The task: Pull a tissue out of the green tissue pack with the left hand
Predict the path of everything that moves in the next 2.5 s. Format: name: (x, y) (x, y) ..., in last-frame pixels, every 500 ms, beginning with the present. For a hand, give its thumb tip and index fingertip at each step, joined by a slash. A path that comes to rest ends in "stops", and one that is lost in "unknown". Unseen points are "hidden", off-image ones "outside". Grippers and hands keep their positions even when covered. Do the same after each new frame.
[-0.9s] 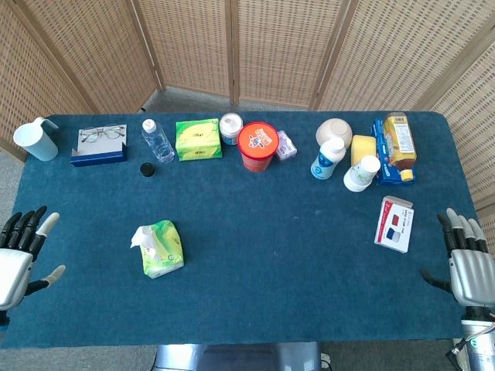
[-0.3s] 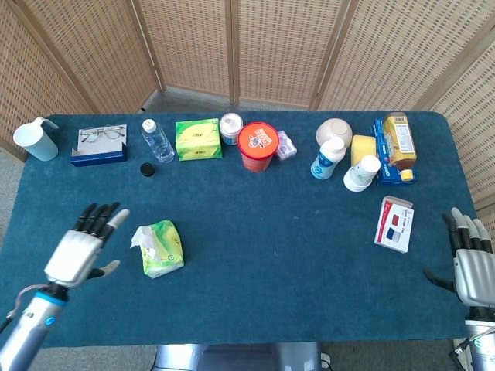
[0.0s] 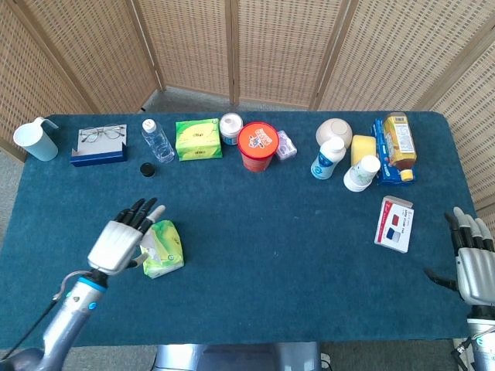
white tissue: (145, 240) (154, 245) (116, 237) (101, 266) (95, 282) (96, 286)
left hand: (147, 255)/(164, 206) (144, 248)/(151, 235) (95, 260)/(102, 237) (87, 283)/(95, 268) (79, 289)/(87, 257) (73, 288)/(83, 234)
right hand: (425, 269)/(445, 213) (425, 270)/(445, 213) (421, 271)/(439, 216) stops

